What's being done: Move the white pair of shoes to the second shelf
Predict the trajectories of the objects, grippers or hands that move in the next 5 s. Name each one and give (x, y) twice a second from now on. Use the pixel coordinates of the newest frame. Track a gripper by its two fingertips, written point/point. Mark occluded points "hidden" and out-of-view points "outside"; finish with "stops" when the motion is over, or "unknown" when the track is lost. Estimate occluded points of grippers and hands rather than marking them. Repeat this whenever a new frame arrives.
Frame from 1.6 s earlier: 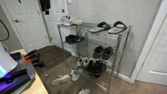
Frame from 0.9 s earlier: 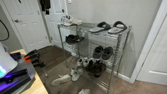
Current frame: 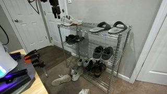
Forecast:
gripper: (59, 19)/(56, 18) (63, 20)/(60, 20) (61, 18)/(57, 17) (61, 18)/(57, 17) (61, 18)/(57, 17) (60, 18)/(57, 17) (66, 16)/(63, 15) (70, 17)/(68, 17) (70, 18)/(68, 18) (68, 19)/(66, 19) (67, 20)/(66, 20)

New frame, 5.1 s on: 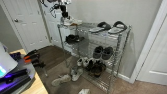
white sneaker with gum sole: (72, 21) (72, 21) (72, 21) (71, 21) (71, 21) (71, 21) (71, 21) (71, 21) (71, 21) (70, 19) (69, 16)
white sneaker with gum sole: (68, 21) (68, 21) (68, 21) (68, 21) (68, 21) (68, 21) (68, 21) (68, 21) (68, 21) (67, 18) (66, 16)
gripper: (67, 20)/(66, 20) (67, 20)/(66, 20) (67, 20)/(66, 20) (67, 19)/(66, 19) (67, 17)/(65, 17) (66, 18)/(65, 18) (66, 21)/(65, 21) (66, 22)/(66, 21) (66, 22)/(66, 22) (66, 20)/(66, 20) (65, 17)/(64, 17)

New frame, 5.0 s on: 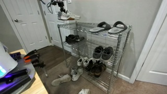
white sneaker with gum sole: (69, 16) (67, 13) (65, 11) (61, 12) (56, 15) (56, 22) (63, 30) (68, 34) (70, 36) (71, 37) (73, 41)
white sneaker with gum sole: (66, 16) (63, 13) (61, 11) (57, 11) (53, 14) (53, 20) (59, 28) (64, 32) (66, 34) (66, 35) (68, 39)
gripper: (65, 17)/(64, 17) (63, 14)/(62, 14) (59, 11)/(58, 11) (56, 11)/(55, 11) (49, 14)/(49, 14) (49, 21)/(48, 21) (56, 30)/(56, 30) (62, 32)/(62, 32) (65, 35)/(64, 34) (64, 35)/(64, 35) (66, 40)/(65, 40)

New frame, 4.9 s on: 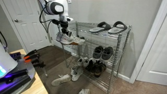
white sneaker with gum sole: (71, 40) (75, 42) (79, 44) (83, 44) (84, 45) (85, 45) (86, 46) stops
white sneaker with gum sole: (67, 38) (71, 41) (75, 42) (78, 43) (79, 43) (80, 44) (81, 44) stops
gripper: (66, 39)/(65, 39) (67, 42)/(67, 42) (74, 45)/(73, 44) (77, 44)/(76, 44) (78, 46)/(77, 45) (78, 46)/(78, 45) (79, 45)/(79, 45) (81, 44)/(80, 43) (82, 44)/(81, 43) (83, 44)/(80, 41) (82, 43)/(79, 40)

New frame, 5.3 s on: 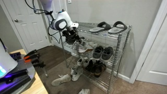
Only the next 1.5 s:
gripper: (79, 42)/(76, 39) (73, 41)/(70, 38) (69, 39)/(66, 36) (64, 32)/(61, 29)

